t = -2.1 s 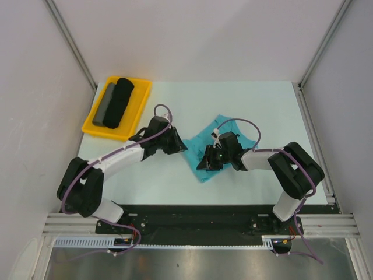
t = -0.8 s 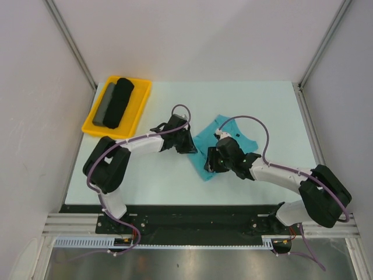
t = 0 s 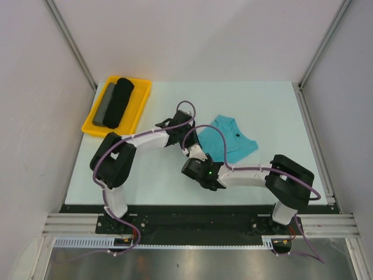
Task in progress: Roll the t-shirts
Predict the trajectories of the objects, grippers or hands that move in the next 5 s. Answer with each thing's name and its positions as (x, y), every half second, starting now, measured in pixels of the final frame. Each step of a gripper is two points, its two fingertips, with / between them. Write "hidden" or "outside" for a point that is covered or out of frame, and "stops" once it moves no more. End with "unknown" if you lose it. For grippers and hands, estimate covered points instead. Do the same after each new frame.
teal t-shirt: (221, 146) (221, 144) (222, 143) (224, 142) (226, 141) (226, 140) (227, 139) (226, 138) (223, 140) (203, 156) (201, 156)
robot's left gripper: (198, 149)/(201, 148) (190, 140)/(200, 137) (188, 147)/(197, 144) (196, 145)/(203, 142) (200, 142)/(207, 139) (203, 140)/(211, 138) (197, 142)/(209, 137) (200, 145)/(209, 139) (208, 141)/(208, 140) (185, 158)/(185, 158) (182, 163)/(182, 163)
robot's right gripper: (204, 174)/(212, 168) (209, 168)/(215, 165) (209, 166)/(215, 166) (210, 163)/(217, 164) (207, 159)/(218, 155) (214, 162)/(223, 158) (220, 156)/(226, 155) (218, 156)/(222, 156) (218, 155)/(224, 156) (200, 168)/(211, 163) (182, 182)/(192, 174)

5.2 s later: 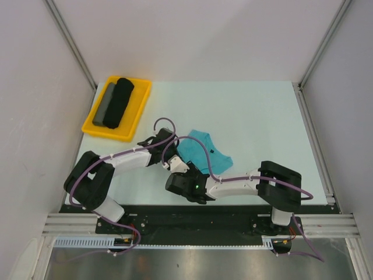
teal t-shirt: (200, 156) (201, 156) (203, 156) (206, 154) (208, 152) (208, 152) (208, 152) (207, 151) stops
robot's left gripper: (182, 163)/(183, 163) (177, 162)/(186, 158) (176, 153)/(184, 148) (187, 156)/(191, 154) (190, 150)/(195, 148) (191, 150)/(195, 147) (189, 150)/(199, 145) (185, 147)/(195, 141) (188, 148)/(197, 143) (192, 149)/(203, 145) (193, 149)/(204, 146)
robot's right gripper: (186, 182)/(196, 173) (191, 178)/(198, 172) (198, 170)/(205, 168) (201, 167)/(207, 167) (197, 165)/(207, 161) (196, 172)/(206, 166) (203, 172)/(213, 165) (207, 167)/(215, 164) (200, 167)/(205, 167) (200, 167)/(205, 168) (209, 158)/(217, 157)

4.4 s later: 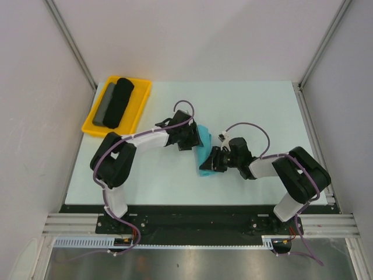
teal t-shirt: (205, 150) (205, 150) (206, 150) (208, 149) (210, 148) (210, 148) (210, 148) (212, 147) (214, 147) (191, 129) (158, 105)
robot's left gripper: (192, 149)/(202, 145) (193, 149)/(204, 146) (195, 148)/(206, 146) (198, 147)/(211, 145) (202, 147)/(213, 144) (201, 147)/(214, 144) (198, 148)/(211, 144) (203, 146)/(212, 143) (208, 145)/(212, 144) (197, 133)/(198, 133) (157, 102)/(158, 102)
robot's right gripper: (200, 168)/(205, 168) (209, 158)/(218, 158) (206, 164)/(212, 162) (214, 164)/(220, 163) (215, 164)/(221, 163) (216, 164)/(221, 163) (216, 163)/(221, 163) (217, 163)/(222, 162) (218, 162)/(224, 162) (224, 148)/(236, 148) (222, 152)/(233, 151)

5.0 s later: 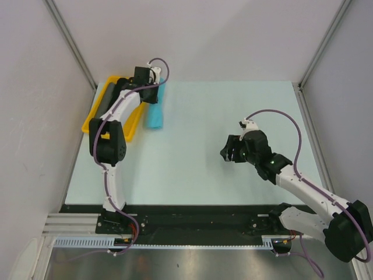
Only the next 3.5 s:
teal t-shirt: (156, 104) (143, 102) (137, 100) (135, 101) (134, 103) (132, 105) stops
robot's left gripper: (156, 101)/(157, 101) (140, 100)/(141, 100) (135, 100)/(136, 100) (133, 106)/(134, 107) (133, 104)/(134, 105) (130, 104)/(132, 105) (129, 104)/(134, 106) (120, 91)/(137, 93)
robot's right gripper: (221, 152)/(232, 152) (215, 156)/(225, 155) (211, 157)/(220, 156) (211, 159)/(220, 159) stops

